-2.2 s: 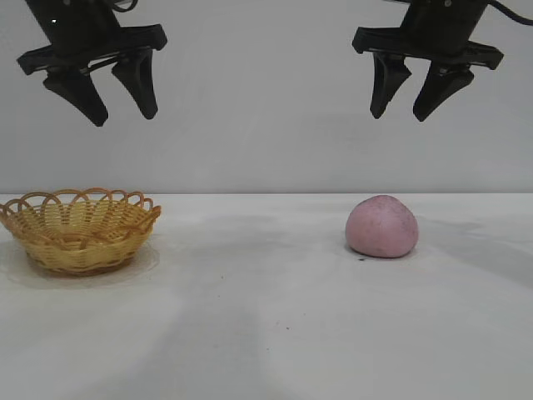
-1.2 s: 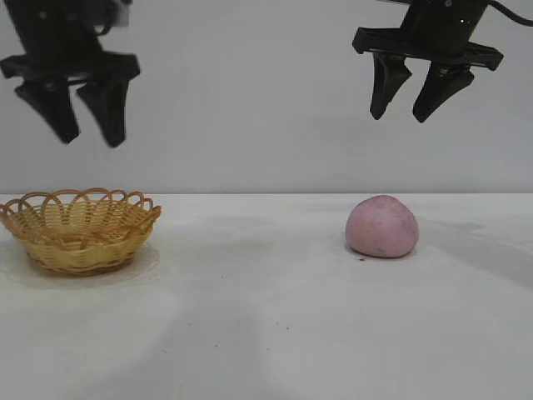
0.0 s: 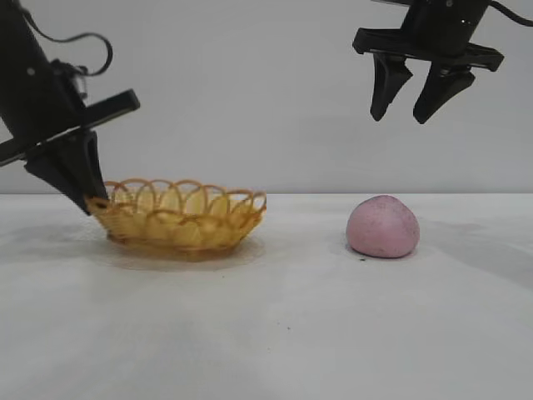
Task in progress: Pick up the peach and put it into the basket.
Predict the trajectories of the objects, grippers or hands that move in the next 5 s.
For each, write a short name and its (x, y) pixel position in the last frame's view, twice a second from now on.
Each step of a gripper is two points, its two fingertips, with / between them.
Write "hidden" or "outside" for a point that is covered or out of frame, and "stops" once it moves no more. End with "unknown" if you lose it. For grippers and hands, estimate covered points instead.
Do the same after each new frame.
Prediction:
yellow wicker basket: (178, 216) (207, 227) (236, 239) (252, 245) stops
pink peach: (381, 227) (381, 227) (381, 227) (381, 227) (381, 227) (381, 227) (381, 227) (381, 227) (381, 227) (382, 228) (376, 213)
left gripper: (89, 214)/(107, 208) (111, 229)/(129, 218) (132, 245)/(151, 229) (144, 253)/(164, 234) outside outside outside outside outside outside outside
right gripper: (376, 121)/(421, 123) (376, 121)/(421, 124) (376, 122)/(421, 125) (376, 123)/(421, 126) (376, 124)/(421, 127) (376, 125)/(421, 128) (372, 122)/(417, 127) (369, 122)/(414, 127) (372, 135)/(418, 140) (376, 167)/(418, 171) (372, 198)/(400, 198)

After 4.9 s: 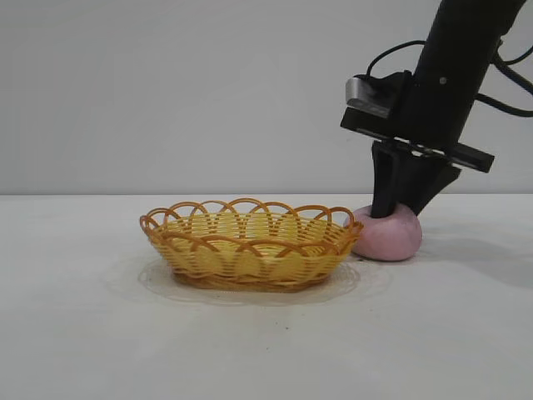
pink peach: (384, 232) (331, 119) (254, 166) (229, 212) (231, 224) (234, 230) stops
right gripper: (379, 217)/(408, 218) (331, 101)/(357, 96) (249, 147)/(276, 139) (222, 196)/(250, 188) (241, 186)/(278, 186) (342, 121)/(383, 128) (478, 119)/(511, 124) outside outside outside outside

